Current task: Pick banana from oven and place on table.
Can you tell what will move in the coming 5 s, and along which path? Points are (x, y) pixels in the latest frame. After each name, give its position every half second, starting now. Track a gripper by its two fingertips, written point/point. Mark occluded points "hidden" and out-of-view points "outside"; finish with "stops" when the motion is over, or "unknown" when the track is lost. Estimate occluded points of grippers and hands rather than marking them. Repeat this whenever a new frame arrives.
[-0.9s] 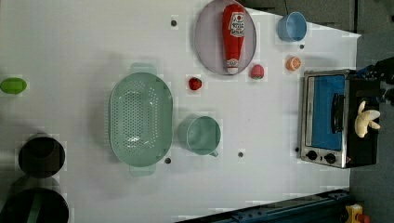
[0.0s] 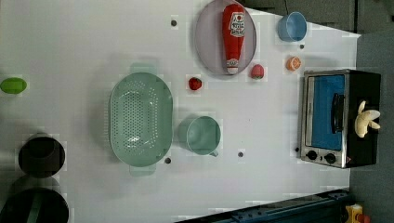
black robot gripper: outside outside (370, 116)/(377, 139) (368, 122)/(377, 143) (364, 121)/(372, 133) (365, 116)/(371, 124) (375, 120)/(377, 127) outside outside (277, 107)/(283, 112) (263, 116)/(267, 120)

